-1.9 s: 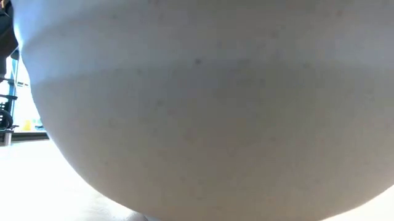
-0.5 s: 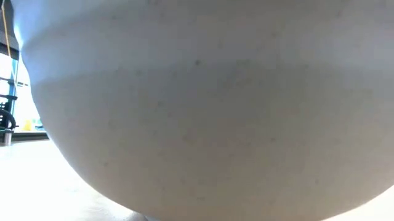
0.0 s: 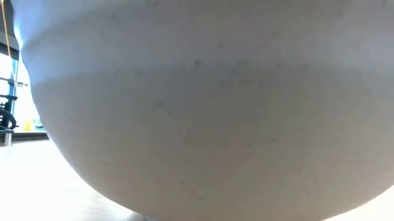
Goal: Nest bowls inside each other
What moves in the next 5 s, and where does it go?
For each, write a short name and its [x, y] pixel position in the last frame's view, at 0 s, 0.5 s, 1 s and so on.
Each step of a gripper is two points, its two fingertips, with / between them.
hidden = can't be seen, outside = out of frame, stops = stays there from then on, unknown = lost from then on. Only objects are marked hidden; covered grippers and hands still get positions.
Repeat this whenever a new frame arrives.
white speckled bowl: [219, 95] [219, 95] [219, 95] [219, 95] [219, 95] [219, 95] [211, 97] [205, 93] [231, 50] [265, 9] hidden

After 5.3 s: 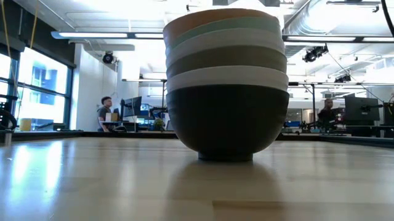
white speckled bowl: hidden [191, 0] [193, 0] [207, 1] [221, 1] [226, 2] [224, 10] [222, 16] [219, 17] stops

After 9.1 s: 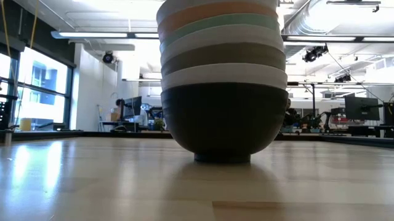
left gripper: outside outside outside outside outside outside outside [69, 0]/[79, 4] [82, 8]/[92, 17] [92, 18]/[99, 27] [95, 29]/[101, 36]

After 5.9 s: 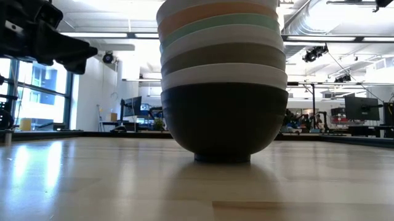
left gripper: [89, 44]/[97, 51] [90, 29]/[98, 36] [87, 18]/[96, 26] [86, 10]/[95, 19] [87, 3]/[96, 12] [88, 4]/[96, 13] [88, 4]/[97, 14] [89, 6]/[97, 16] [90, 11]/[98, 22] [85, 12]/[95, 22] [80, 8]/[91, 17]
right gripper: outside outside outside outside outside outside outside [313, 23]/[321, 14] [309, 43]/[318, 35] [306, 55]/[312, 48] [305, 60]/[308, 54]

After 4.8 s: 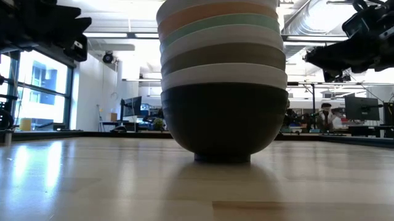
left gripper: [80, 11]/[91, 21] [79, 2]/[91, 12] [83, 6]/[93, 15] [87, 9]/[96, 18] stops

